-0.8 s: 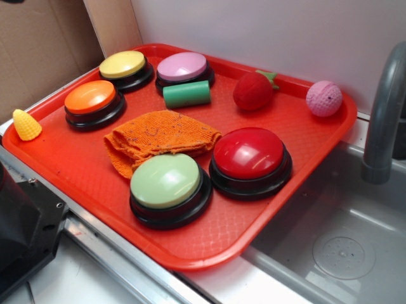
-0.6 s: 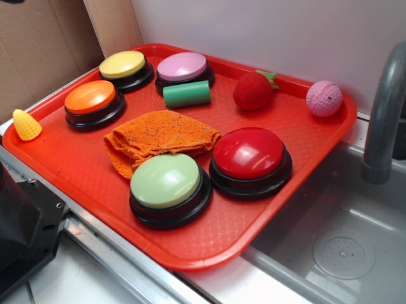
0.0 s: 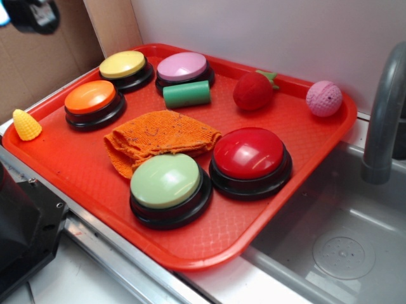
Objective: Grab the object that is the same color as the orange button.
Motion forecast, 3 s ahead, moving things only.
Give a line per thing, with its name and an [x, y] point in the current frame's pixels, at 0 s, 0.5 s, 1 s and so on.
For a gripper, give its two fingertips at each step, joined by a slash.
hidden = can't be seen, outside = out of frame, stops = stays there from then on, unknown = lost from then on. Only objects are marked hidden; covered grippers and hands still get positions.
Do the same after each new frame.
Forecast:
orange cloth: [159, 139] [159, 139] [159, 139] [160, 139] [156, 134] [150, 128] [147, 125]
robot's right gripper: [14, 30]/[54, 33] [72, 92]/[117, 91] [96, 130]/[142, 130] [110, 151]/[154, 149] [119, 155]/[149, 153] [123, 141]/[138, 140] [109, 74]/[122, 75]

